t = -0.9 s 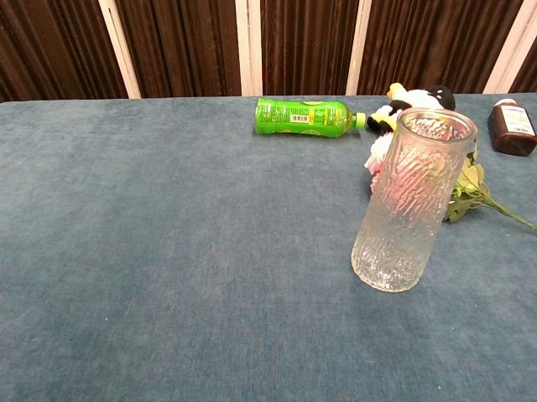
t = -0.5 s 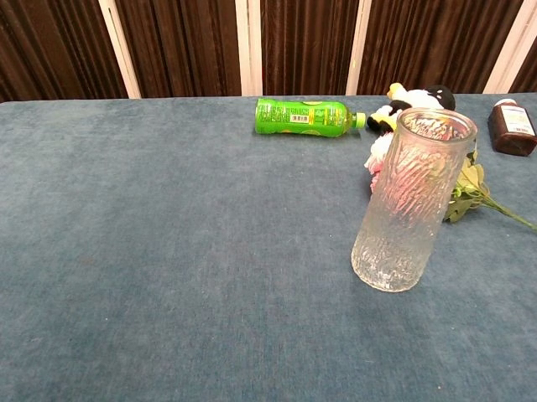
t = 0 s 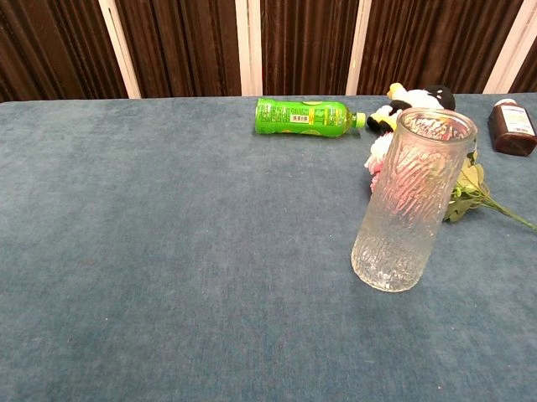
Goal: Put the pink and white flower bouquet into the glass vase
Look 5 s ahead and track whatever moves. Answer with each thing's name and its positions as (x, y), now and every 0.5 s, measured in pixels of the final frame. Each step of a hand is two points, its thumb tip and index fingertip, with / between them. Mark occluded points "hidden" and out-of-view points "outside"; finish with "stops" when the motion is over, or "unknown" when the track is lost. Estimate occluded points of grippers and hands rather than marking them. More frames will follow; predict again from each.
pink and white flower bouquet: (431, 176) (431, 176) (431, 176) (431, 176) (431, 176) (429, 178) (424, 162) (430, 87) (448, 6) (472, 3) (477, 3)
five-fingered robot hand: outside outside (527, 199)/(510, 128) (461, 206)/(456, 149) (441, 200)/(424, 151) (416, 189)/(401, 154) (411, 174)/(402, 143) (414, 131)/(406, 99) outside outside outside

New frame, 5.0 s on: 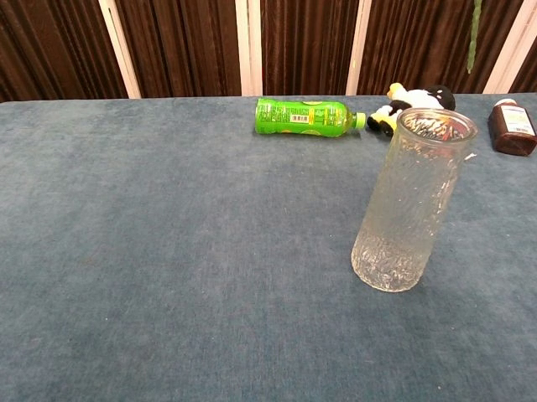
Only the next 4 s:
pink and white flower bouquet: (477, 3) (463, 4) (459, 7) (454, 18) (431, 57) (450, 64) (444, 70) stops

